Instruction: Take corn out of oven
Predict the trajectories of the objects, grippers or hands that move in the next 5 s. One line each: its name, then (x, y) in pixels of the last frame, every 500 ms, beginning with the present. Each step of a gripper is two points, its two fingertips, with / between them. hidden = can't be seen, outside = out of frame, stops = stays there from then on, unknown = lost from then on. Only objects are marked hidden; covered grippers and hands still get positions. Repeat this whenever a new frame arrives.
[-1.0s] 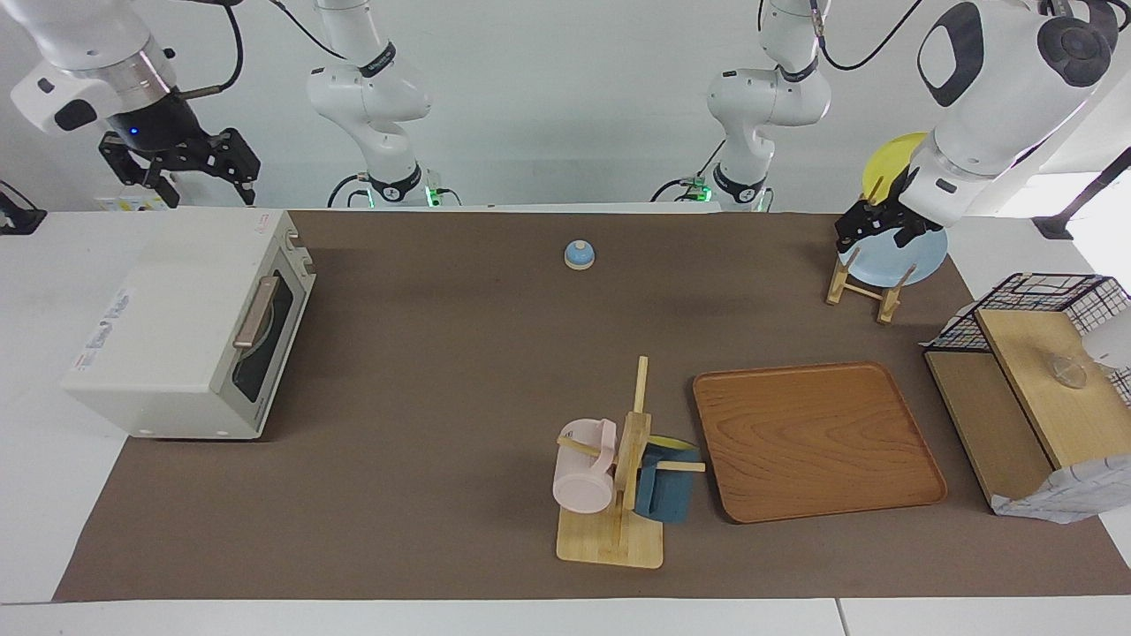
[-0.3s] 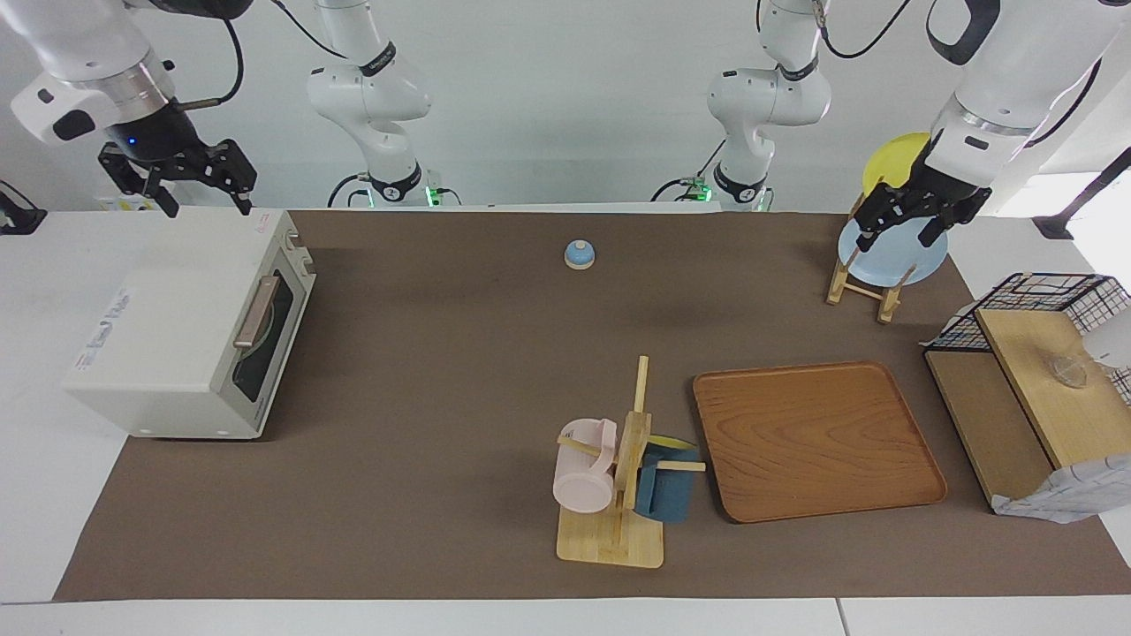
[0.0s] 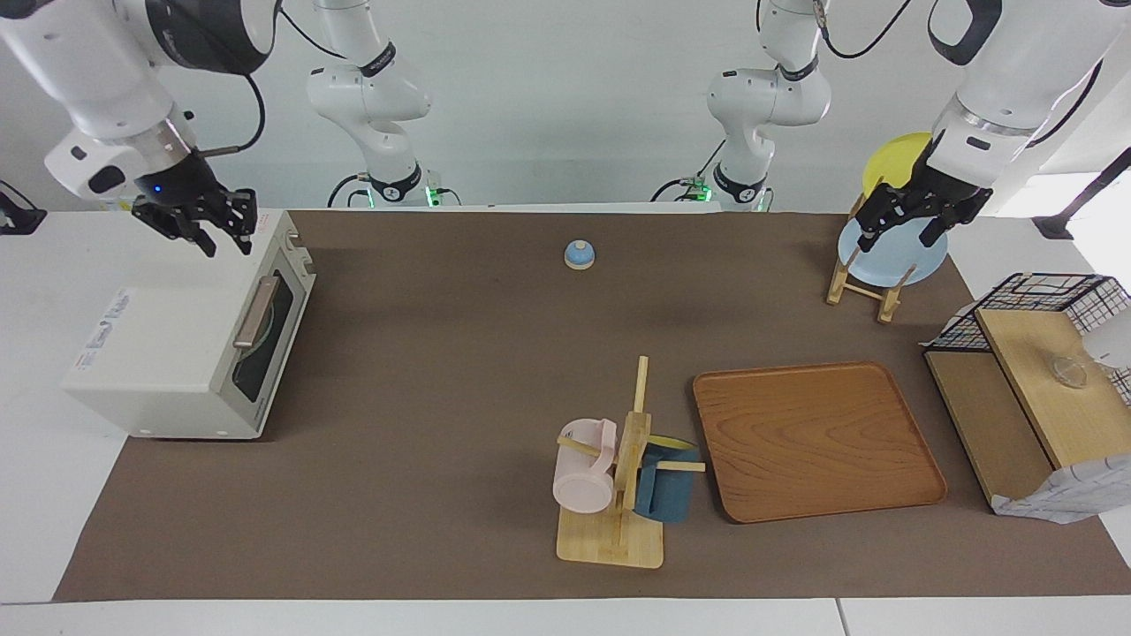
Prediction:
oven door with glass window: (269, 336) (269, 336) (272, 336) (303, 349) (325, 364) stops
pale green plate: hidden hidden hidden (249, 329) (260, 332) (261, 332) (267, 332) (268, 332) (271, 343) (378, 335) (565, 346)
yellow corn cob: hidden hidden hidden (262, 323) (281, 325) (281, 325) (281, 325) (281, 325) (274, 339) (374, 334) (567, 346)
robot's right gripper: (210, 250)/(247, 248) (258, 307)/(258, 307) (269, 313)/(269, 313) (348, 354)/(349, 354) (373, 390)/(373, 390) (385, 390)/(401, 388) (318, 337)/(345, 337) (307, 336)/(334, 336) (317, 338)/(321, 338) (437, 325)/(439, 325) (620, 345)/(621, 345)

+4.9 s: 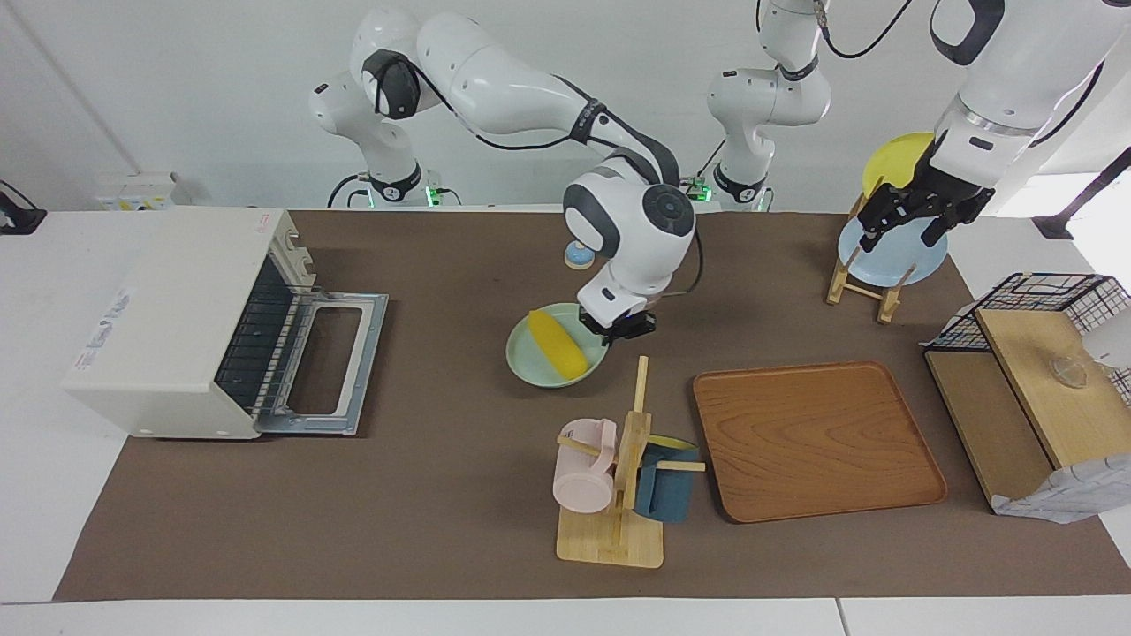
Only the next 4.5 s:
oven door with glass window: (325, 364) (325, 364) (325, 364) (325, 364) (325, 364) (318, 359) (296, 347) (269, 336) stops
pale green plate: (557, 345) (596, 353) stops
yellow corn cob: (557, 345) (602, 351) (603, 352) (603, 352) (603, 352) (629, 353) (717, 374) (819, 429) (810, 438) (809, 438)
robot's left gripper: (870, 247)/(927, 241) (869, 247)/(926, 241) (832, 242)/(883, 231) (644, 307)/(683, 289) (587, 363)/(623, 341) (599, 366)/(621, 353) (742, 387)/(769, 379) (806, 440)/(834, 433) (795, 435)/(844, 425) (843, 317)/(898, 306)
robot's right gripper: (592, 342)/(594, 342) (640, 359)/(655, 361) (497, 350)/(551, 356) (405, 357)/(421, 357) (391, 360)/(391, 360) (375, 363)/(375, 363) (308, 324)/(308, 324) (272, 306)/(288, 304) (170, 204)/(239, 204) (177, 213)/(243, 214)

